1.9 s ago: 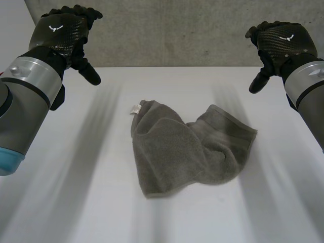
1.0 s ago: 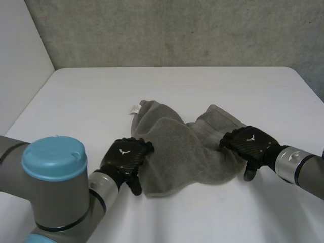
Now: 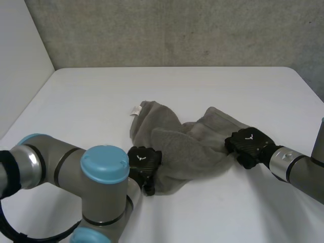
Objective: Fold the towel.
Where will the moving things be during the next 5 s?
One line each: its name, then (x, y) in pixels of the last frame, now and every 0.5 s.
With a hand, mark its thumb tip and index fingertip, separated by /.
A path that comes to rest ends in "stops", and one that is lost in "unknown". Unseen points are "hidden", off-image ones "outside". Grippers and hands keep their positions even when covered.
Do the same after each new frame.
grey towel: (186, 147) (223, 71) (227, 84) (228, 94) (215, 96) (219, 110) (224, 124) (228, 138) (231, 135) (233, 130) (209, 135)
left robot hand: (150, 192)/(159, 158) (119, 32)/(118, 6) (145, 95)/(146, 54) (167, 146)/(168, 97) (171, 155)/(166, 120) (182, 162)/(179, 124) (192, 168)/(193, 127) (203, 174)/(207, 130) (198, 158)/(201, 120) (182, 143)/(187, 116) (153, 146)/(161, 111)
right robot hand: (242, 161)/(229, 148) (276, 20)/(271, 8) (260, 36)/(252, 17) (247, 42)/(238, 21) (248, 13)/(240, 0) (263, 43)/(255, 29) (278, 74)/(270, 57) (293, 105)/(286, 86) (296, 104)/(290, 86) (303, 103)/(295, 85) (284, 113)/(276, 95)

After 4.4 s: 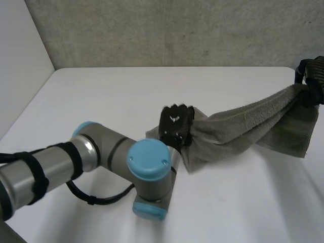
grey towel: (238, 129) (214, 134) (189, 139) (168, 143) (163, 143) (166, 127) (168, 116) (161, 104) (147, 65) (146, 86) (145, 106)
left robot hand: (188, 142)/(192, 116) (159, 146)/(167, 112) (130, 149)/(141, 108) (106, 155)/(120, 109) (103, 172)/(117, 130) (90, 124)/(101, 89) (85, 86)/(92, 59) (88, 80)/(93, 59) (81, 80)/(86, 58) (99, 112)/(105, 80) (117, 143)/(125, 102)
right robot hand: (306, 101)/(299, 83) (288, 111)/(280, 93) (269, 121)/(261, 103) (255, 130)/(247, 113) (256, 135)/(248, 118) (268, 107)/(258, 90) (261, 81)/(250, 64) (234, 73)/(224, 55) (232, 85)/(216, 63) (228, 96)/(215, 77) (224, 108)/(214, 90)

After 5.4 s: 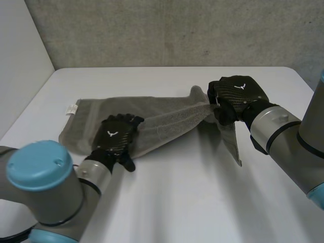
grey towel: (144, 123) (144, 126) (144, 127) (144, 127) (144, 127) (150, 130) (157, 134) (159, 135) (159, 134) (154, 132) (149, 129)
left robot hand: (131, 169)/(141, 120) (165, 162)/(171, 112) (170, 161)/(176, 110) (167, 160)/(175, 109) (165, 160)/(173, 109) (139, 149)/(141, 108) (107, 136)/(101, 107) (92, 123)/(89, 99) (89, 112)/(96, 87) (98, 111)/(109, 84) (91, 104)/(102, 71)
right robot hand: (220, 117)/(213, 101) (216, 125)/(207, 108) (215, 126)/(206, 109) (215, 126)/(206, 109) (216, 126)/(206, 109) (217, 124)/(208, 108) (218, 121)/(210, 107) (200, 137)/(191, 113) (168, 165)/(159, 124) (142, 172)/(143, 131) (143, 164)/(142, 133)

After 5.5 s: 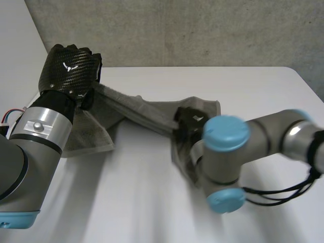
grey towel: (144, 121) (149, 129) (159, 95) (168, 62) (177, 114) (175, 115) (173, 116) (172, 118) (172, 121) stops
left robot hand: (87, 104)/(99, 73) (96, 128)/(106, 101) (96, 92)/(101, 74) (94, 57)/(98, 44) (106, 132)/(116, 109) (98, 132)/(107, 109) (89, 132)/(97, 109) (82, 135)/(92, 108) (79, 141)/(93, 107) (84, 145)/(97, 106) (85, 140)/(92, 113)
right robot hand: (178, 136)/(177, 119) (209, 133)/(202, 117) (226, 91)/(218, 79) (233, 60)/(225, 49) (224, 138)/(213, 122) (238, 140)/(229, 123) (252, 141)/(244, 125) (261, 142)/(253, 126) (261, 144)/(253, 128) stops

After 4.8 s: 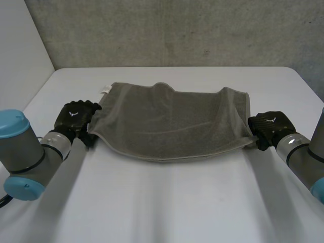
grey towel: (172, 121) (171, 120) (172, 128) (178, 135) (177, 131) (176, 130) (190, 131) (207, 133) (206, 135) (187, 135) (183, 135)
left robot hand: (91, 143)/(99, 107) (76, 136)/(80, 121) (63, 144)/(74, 119) (73, 130)/(85, 107) (91, 114)/(99, 84) (78, 118)/(84, 77) (77, 124)/(80, 79) (80, 129)/(80, 83) (86, 129)/(85, 82) (103, 116)/(106, 67) (135, 134)/(142, 89)
right robot hand: (260, 146)/(252, 130) (261, 146)/(253, 130) (274, 151)/(257, 135) (276, 133)/(260, 119) (269, 125)/(256, 96) (266, 139)/(252, 105) (282, 128)/(268, 99) (302, 109)/(289, 87) (255, 95)/(242, 73) (188, 128)/(166, 98) (224, 155)/(210, 131)

